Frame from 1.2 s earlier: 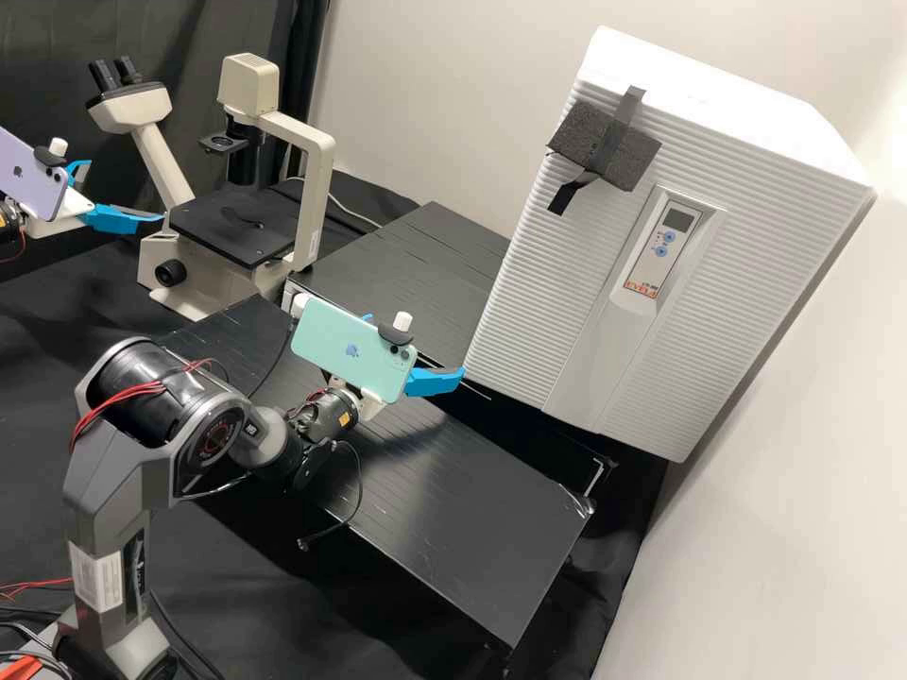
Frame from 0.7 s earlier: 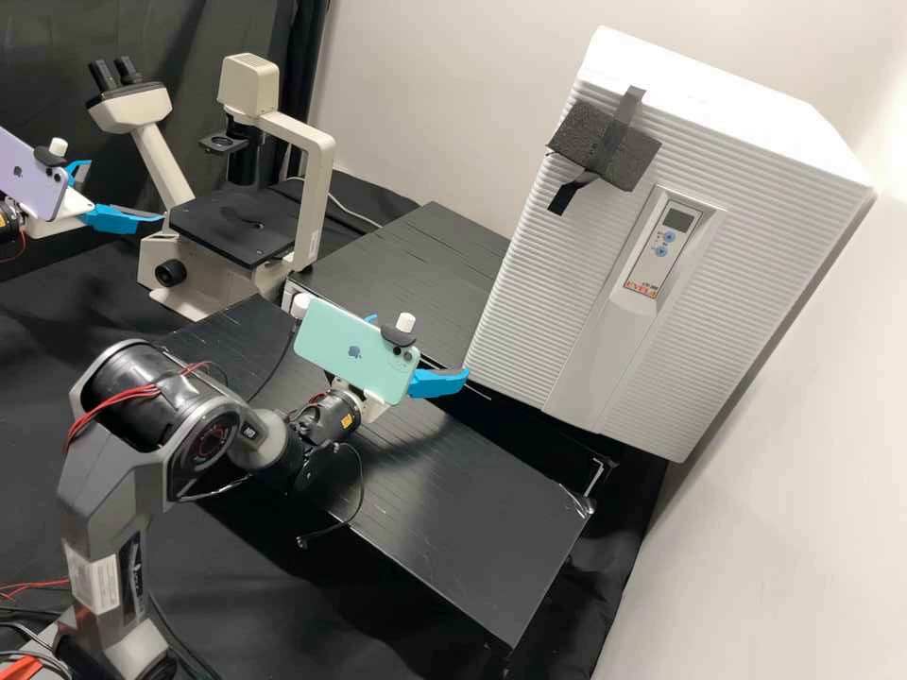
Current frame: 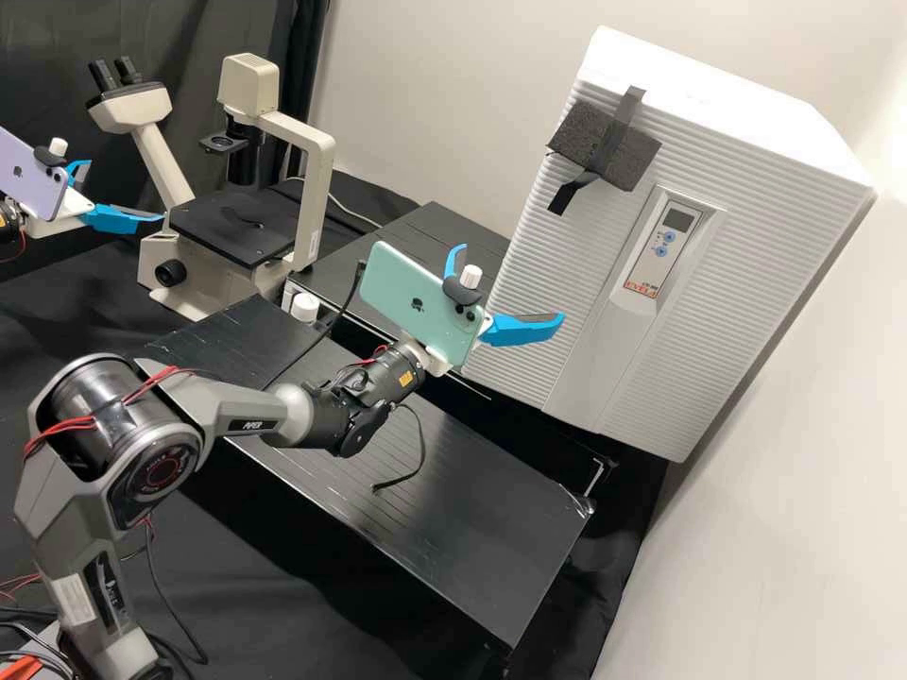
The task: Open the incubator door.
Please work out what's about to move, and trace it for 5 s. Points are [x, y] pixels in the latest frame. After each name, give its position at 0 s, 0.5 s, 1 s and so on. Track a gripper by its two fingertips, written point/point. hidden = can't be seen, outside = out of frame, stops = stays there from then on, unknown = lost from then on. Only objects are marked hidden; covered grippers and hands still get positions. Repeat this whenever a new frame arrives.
white ribbed incubator door: [653, 273] [653, 273] [653, 273] [653, 273] [653, 273] [653, 273] [653, 273] [653, 275] [654, 282] [660, 296] [668, 312]
robot's right gripper: [561, 322]/[461, 249] [591, 292]/[491, 213] [594, 294]/[495, 218] [585, 279]/[525, 232] [586, 281]/[527, 235] [585, 279]/[525, 236] [584, 279]/[524, 236] [585, 286]/[524, 243] [586, 299]/[521, 257] [604, 366]/[504, 277] [607, 462]/[547, 328]

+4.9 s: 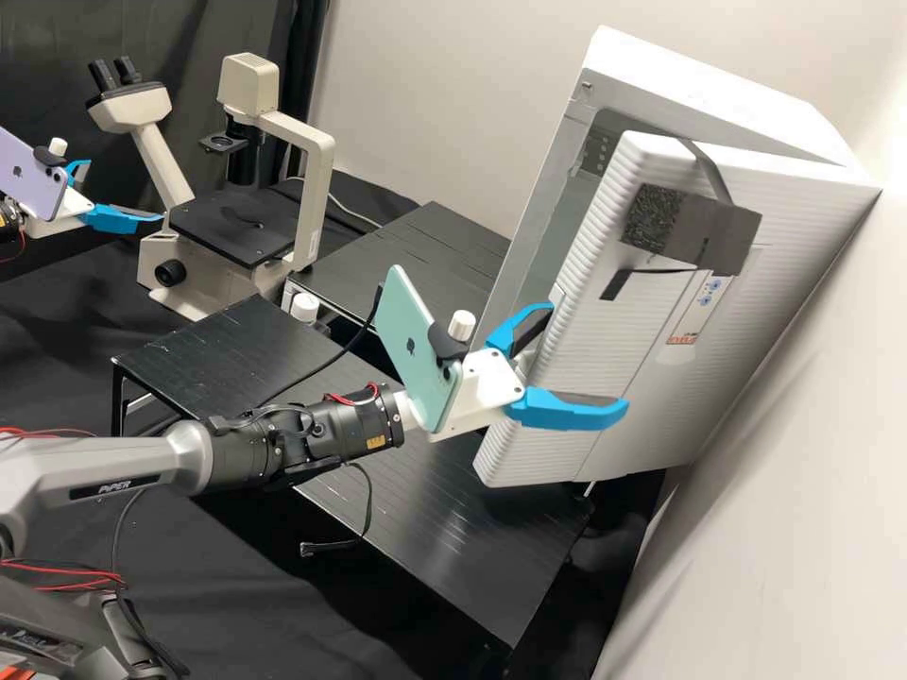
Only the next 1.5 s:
white ribbed incubator door: [667, 310] [673, 317] [678, 324] [682, 330]
robot's right gripper: [608, 435]/[536, 314] [596, 482]/[550, 337] [531, 371]/[456, 241] [446, 265]/[312, 191]

